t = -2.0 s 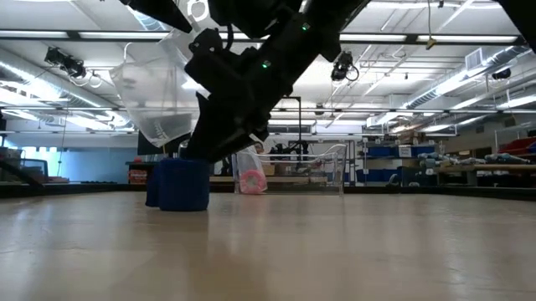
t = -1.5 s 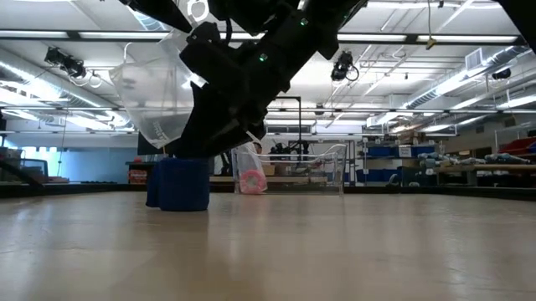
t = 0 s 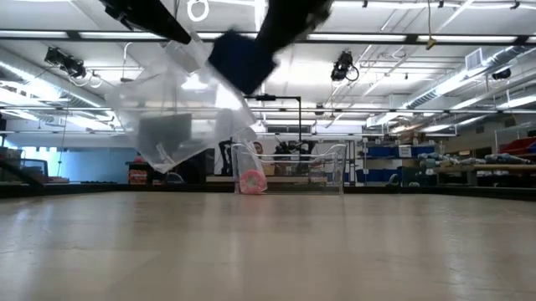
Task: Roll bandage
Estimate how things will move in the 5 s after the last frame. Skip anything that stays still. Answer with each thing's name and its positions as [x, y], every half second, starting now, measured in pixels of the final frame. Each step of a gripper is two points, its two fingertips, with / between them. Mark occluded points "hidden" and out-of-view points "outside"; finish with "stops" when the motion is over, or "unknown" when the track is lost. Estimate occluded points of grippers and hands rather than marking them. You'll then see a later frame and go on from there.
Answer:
blue bandage roll: [242, 62] [261, 28] [267, 13] [253, 23] [238, 24] [222, 22] [224, 52] [212, 74] [201, 99] [198, 132] [194, 164]
clear plastic zip bag: [179, 104] [201, 79] [205, 73] [182, 44] [187, 36] [196, 31] [208, 39] [209, 42] [206, 61] [204, 89] [202, 117]
robot's left gripper: [190, 42]/[190, 42] [204, 3]/[204, 3] [204, 6]/[204, 6] outside outside outside outside outside outside [197, 35]/[197, 35] [194, 45]/[194, 45]
robot's right gripper: [250, 66]/[251, 66] [272, 20]/[272, 20] [279, 4]/[280, 4] [263, 21]/[263, 21] [255, 13]/[256, 12] [232, 12]/[233, 12] [227, 23]/[230, 27] [298, 4]/[298, 10] outside/[306, 3] outside/[264, 4] outside

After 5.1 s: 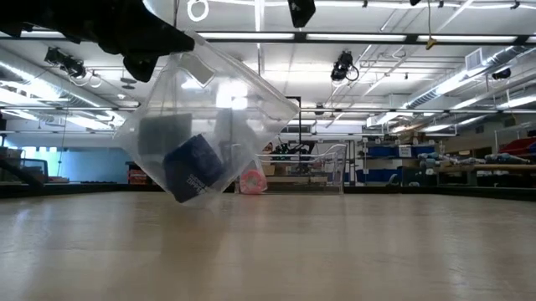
blue bandage roll: [193, 168] [194, 169] [195, 170] [196, 169] [196, 171] [197, 166] [199, 164] [200, 167] [200, 163] [204, 156] [203, 145]
clear plastic zip bag: [202, 120] [202, 121] [202, 121] [205, 121] [204, 122] [206, 118] [210, 117] [211, 119] [212, 116] [218, 110] [220, 103]
robot's left gripper: [193, 46]/[193, 46] [195, 46]/[195, 46] [194, 47]/[194, 47] [197, 41]/[197, 40] [195, 52]/[195, 52] [203, 42]/[203, 42] [207, 48]/[207, 48] [209, 50]/[209, 50] [209, 49]/[209, 49] [217, 28]/[217, 28] [224, 25]/[224, 25]
robot's right gripper: outside outside outside outside outside outside outside outside/[222, 3] outside/[222, 6] [223, 8]/[228, 20] [229, 16]/[232, 25]

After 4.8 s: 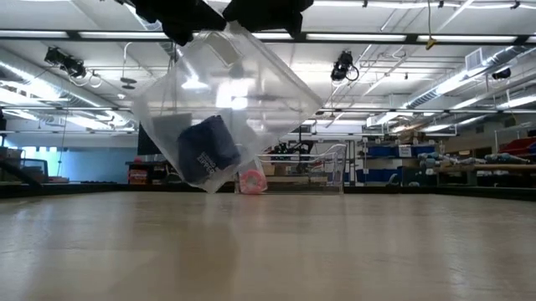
blue bandage roll: [208, 150] [195, 139] [183, 128] [179, 111] [184, 101] [192, 108] [192, 118] [192, 133] [199, 140] [208, 115] [234, 122]
clear plastic zip bag: [223, 105] [215, 98] [207, 91] [205, 75] [208, 64] [211, 71] [204, 82] [196, 102] [204, 110] [225, 84] [236, 82]
robot's left gripper: [224, 26]/[224, 26] [226, 23]/[226, 23] [229, 14]/[229, 14] [231, 1]/[231, 1] outside [224, 1]/[224, 1] [220, 21]/[220, 21] [213, 45]/[213, 45] [222, 59]/[222, 59] [246, 17]/[246, 17] [247, 18]/[247, 18]
robot's right gripper: [227, 17]/[232, 29] [232, 22]/[233, 25] [243, 35]/[243, 37] [263, 53]/[264, 54] [284, 71]/[284, 72] [317, 71]/[315, 75] [339, 82]/[337, 85] [288, 109]/[291, 114] [251, 70]/[253, 77] [262, 49]/[260, 53] [286, 11]/[283, 22]

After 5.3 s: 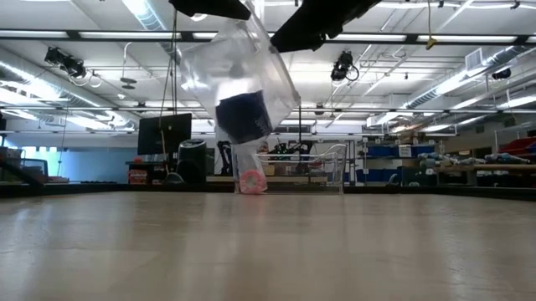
blue bandage roll: [244, 117] [240, 122] [284, 121] [298, 146] [288, 171] [280, 175] [275, 175] stops
clear plastic zip bag: [241, 79] [240, 81] [279, 90] [292, 125] [281, 155] [275, 158] [272, 158] stops
robot's left gripper: [248, 15]/[248, 15] [248, 15]/[248, 15] [217, 43]/[219, 39] [229, 62]/[230, 53] [241, 71]/[241, 60] [248, 74]/[249, 62] [249, 73]/[250, 61] [249, 82]/[249, 73] [250, 57]/[250, 56] [202, 61]/[202, 61] [168, 73]/[168, 73]
robot's right gripper: [273, 39]/[271, 47] [271, 56]/[271, 56] [290, 55]/[290, 54] [287, 92]/[287, 92] [275, 129]/[275, 129] [265, 117]/[265, 117] [267, 126]/[265, 120] [276, 117]/[275, 112] [281, 81]/[281, 81] [332, 62]/[332, 62] [390, 65]/[390, 65]

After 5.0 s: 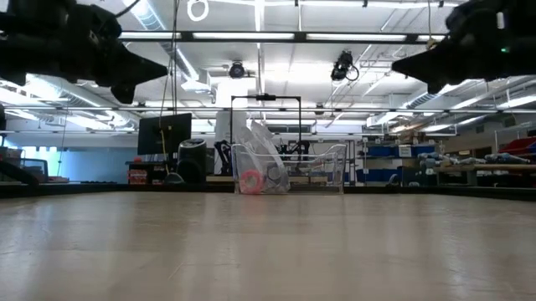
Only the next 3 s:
robot's left gripper: [168, 73]/[168, 73] [149, 80]/[149, 80] [146, 88]/[146, 87] [146, 88]/[146, 88] [147, 66]/[147, 65] stops
robot's right gripper: [390, 65]/[390, 65] [418, 62]/[418, 62] [409, 97]/[409, 97] [406, 101]/[406, 101] stops

